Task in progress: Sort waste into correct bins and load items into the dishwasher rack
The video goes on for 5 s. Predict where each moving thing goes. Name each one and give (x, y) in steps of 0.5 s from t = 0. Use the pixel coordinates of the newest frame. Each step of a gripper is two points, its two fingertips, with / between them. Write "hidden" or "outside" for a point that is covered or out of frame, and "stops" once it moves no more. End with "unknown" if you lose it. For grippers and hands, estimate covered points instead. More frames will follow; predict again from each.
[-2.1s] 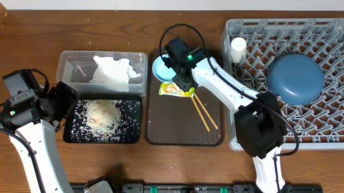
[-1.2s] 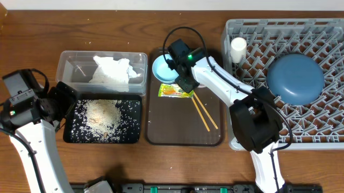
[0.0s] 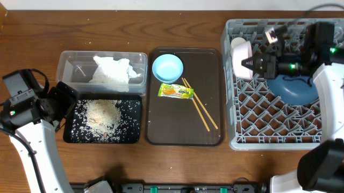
pink bowl: (242, 61) (244, 62) (242, 64) (241, 66) (245, 65) (247, 71) (249, 76) stops
robot's right gripper: (243, 63)/(243, 63) (248, 67)/(248, 67) (245, 73)/(245, 73) (243, 74)/(243, 74) (247, 73)/(247, 73) (248, 74)/(248, 72) (267, 70)/(266, 71) (254, 59)/(268, 58) (188, 86)/(212, 74) (180, 92)/(202, 77) (172, 103)/(181, 92)

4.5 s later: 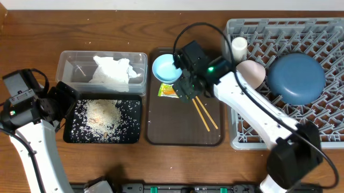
yellow-green snack wrapper: (176, 91) (175, 95) (174, 98) (168, 96) (148, 72) (126, 53) (124, 53) (122, 53) (121, 55) (124, 61) (129, 63)
robot's right gripper: (180, 92)/(202, 77) (172, 103)/(181, 92) (178, 102)/(178, 102) (170, 104)/(170, 104) (152, 73)/(152, 73) (128, 67)/(128, 67) (122, 75)/(126, 68) (121, 62)/(125, 56) (119, 80)/(131, 57) (117, 91)/(126, 66) (119, 78)/(127, 53)

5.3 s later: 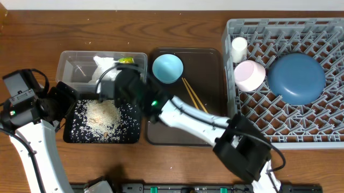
robot's right gripper: (114, 91)/(117, 65) (147, 95)/(160, 70) (208, 97)/(208, 97) (194, 112)/(199, 109) (194, 112)/(200, 110) (194, 111)/(198, 109) (195, 110)/(199, 107) (195, 109)/(200, 107) (194, 109)/(199, 107) (195, 111)/(199, 109) (197, 109)/(197, 109)

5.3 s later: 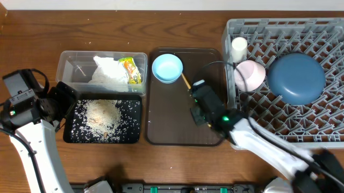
wooden chopstick: (196, 101) (253, 88) (281, 80) (273, 82) (266, 83) (262, 85) hidden hidden hidden (261, 86) (261, 86)
robot's right gripper: (199, 104)/(199, 104) (250, 93)/(250, 93) (280, 84)/(280, 84) (271, 82)/(271, 82) (270, 79)/(273, 79) (262, 73)/(266, 73) (220, 72)/(224, 70) (194, 91)/(199, 87) (196, 102)/(201, 98) (196, 104)/(201, 101) (198, 102)/(198, 102)

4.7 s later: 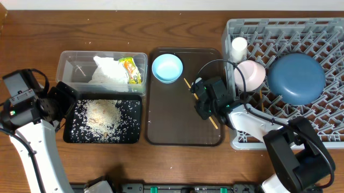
wooden chopstick: (201, 103) (200, 102) (233, 64) (263, 72) (269, 81) (267, 88) (268, 90) hidden (268, 90) stops
robot's right gripper: (197, 104)/(200, 102) (199, 99)/(199, 99) (238, 66)/(238, 66) (278, 71)/(278, 71) (271, 75)/(271, 75) (263, 75)/(274, 74) (238, 71)/(244, 69) (187, 52)/(194, 47) (150, 79)/(156, 70) (157, 83)/(161, 76) (168, 83)/(171, 79)

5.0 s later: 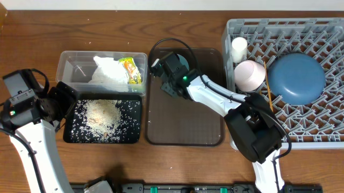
small light blue bowl: (174, 68) (184, 87) (188, 95) (190, 97) (190, 97) (190, 97) (190, 97) (190, 97) (190, 99) (192, 100) (194, 92)
robot's right gripper: (168, 83)/(171, 79) (175, 95)/(176, 94) (181, 112)/(183, 110) (178, 113)/(182, 110) (174, 108)/(183, 101) (174, 109)/(182, 102) (173, 112)/(179, 107) (175, 111)/(178, 108) (178, 115)/(182, 112) (179, 113)/(179, 113) (201, 93)/(201, 93)

